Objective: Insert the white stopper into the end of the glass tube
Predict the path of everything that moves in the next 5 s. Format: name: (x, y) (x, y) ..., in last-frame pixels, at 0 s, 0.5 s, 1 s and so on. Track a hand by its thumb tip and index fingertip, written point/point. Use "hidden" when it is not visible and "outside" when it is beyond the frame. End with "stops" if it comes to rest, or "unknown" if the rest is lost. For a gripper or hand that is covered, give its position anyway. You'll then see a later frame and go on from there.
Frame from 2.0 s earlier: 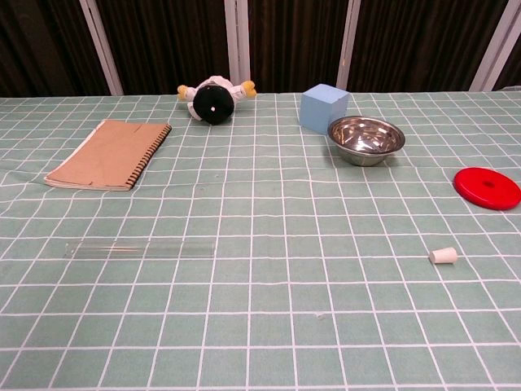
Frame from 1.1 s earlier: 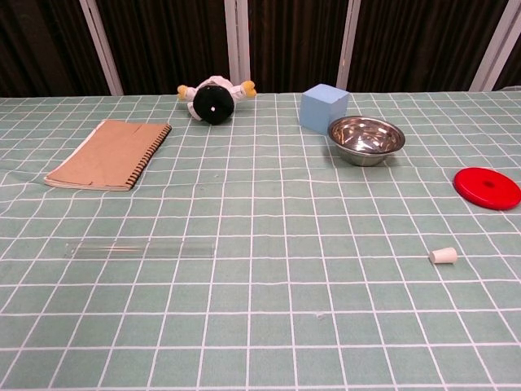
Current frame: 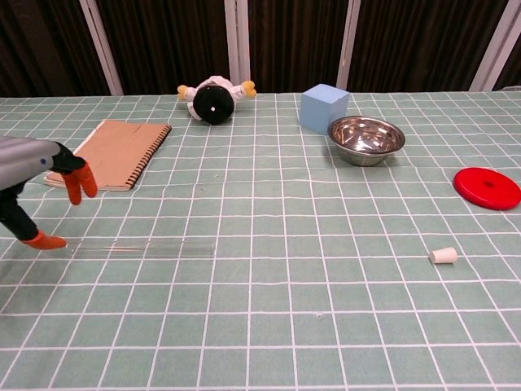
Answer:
clear glass tube: (140, 249) (140, 249) (140, 249) (140, 249) (141, 249) (147, 231) (144, 190) (84, 150) (76, 135) (87, 131) (86, 127)
left robot hand: (66, 243)/(77, 204) (113, 251)/(113, 224) (120, 257)/(118, 236) (124, 260)/(118, 243) (128, 256)/(118, 246) (133, 239)/(124, 229) (126, 201)/(120, 191) (65, 167)/(61, 160) (59, 150)/(57, 143) (70, 145)/(68, 137) (69, 140)/(67, 134)
right robot hand: outside outside outside outside outside outside outside outside outside (505, 272)/(471, 230) (464, 266)/(445, 237)

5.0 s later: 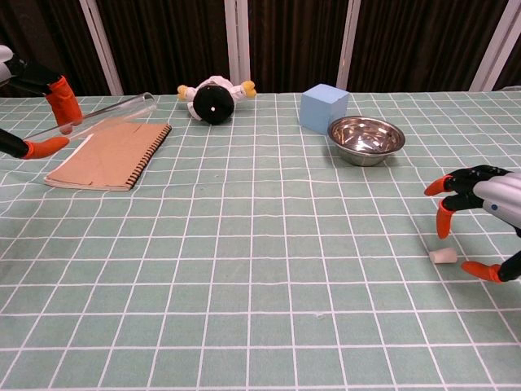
clear glass tube: (85, 126) (88, 123) (85, 120) (81, 117) (77, 117) (102, 120) (158, 132) (215, 133) (238, 135) (243, 132) (254, 144)
white stopper: (443, 256) (443, 256) (443, 256) (443, 255) (445, 257) (444, 211) (428, 132) (392, 81) (374, 74) (353, 79) (342, 85)
left robot hand: (69, 140)/(67, 134) (72, 136)/(68, 130) (69, 134)/(66, 127) (66, 131)/(63, 125) (61, 131)/(58, 125) (86, 135)/(82, 130) (142, 147)/(136, 143) (201, 148)/(192, 145) (228, 151)/(216, 148) (233, 147)/(220, 145) (244, 157)/(230, 155)
right robot hand: (462, 266)/(443, 238) (453, 262)/(438, 244) (453, 262)/(441, 247) (450, 261)/(440, 248) (453, 266)/(449, 249) (450, 221)/(445, 202) (433, 143)/(431, 123) (399, 92)/(396, 71) (382, 83)/(378, 64) (361, 88)/(357, 69) (350, 94)/(345, 76)

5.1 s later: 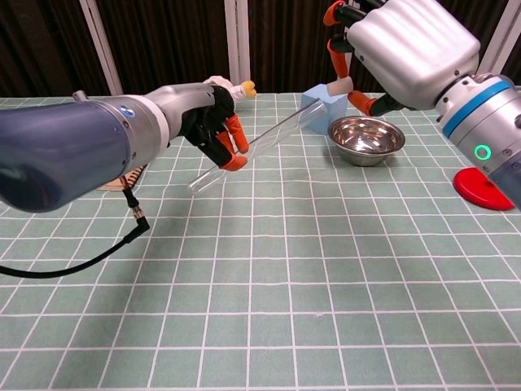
clear glass tube: (257, 147) (261, 144) (260, 143) (260, 144) (260, 144) (263, 145) (266, 145) (270, 144) (263, 135) (232, 154) (194, 196)
white stopper: (340, 86) (342, 88) (342, 89) (340, 93) (338, 96) (336, 98) (336, 99) (337, 101) (332, 95) (303, 125) (267, 189)
left robot hand: (247, 160)/(233, 157) (253, 158)/(238, 155) (252, 157)/(237, 154) (252, 157)/(237, 154) (252, 157)/(237, 155) (254, 158)/(240, 155) (258, 158)/(244, 155) (261, 157)/(247, 154) (254, 148)/(242, 146) (221, 167)/(208, 163) (183, 206)/(173, 200)
right robot hand: (348, 95)/(344, 77) (351, 96)/(345, 78) (350, 98)/(345, 80) (349, 101)/(344, 83) (347, 103)/(341, 86) (345, 106)/(339, 89) (342, 108)/(334, 90) (339, 109)/(327, 90) (350, 111)/(303, 33) (374, 105)/(331, 26) (382, 94)/(343, 9)

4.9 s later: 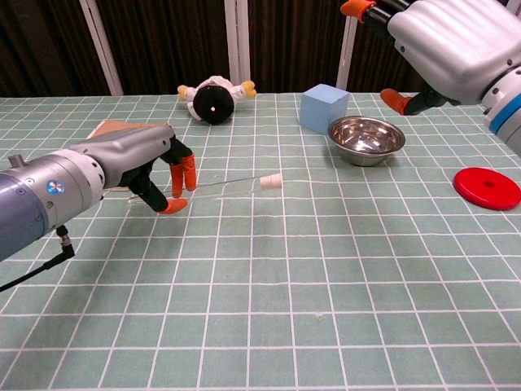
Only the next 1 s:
clear glass tube: (198, 191) (178, 217) (168, 226)
white stopper: (271, 182) (251, 216) (239, 239)
left robot hand: (187, 201)/(177, 196) (168, 223)/(158, 216) (152, 221)/(155, 201)
right robot hand: (381, 93)/(341, 9) (388, 96)/(348, 11) (402, 102)/(363, 16)

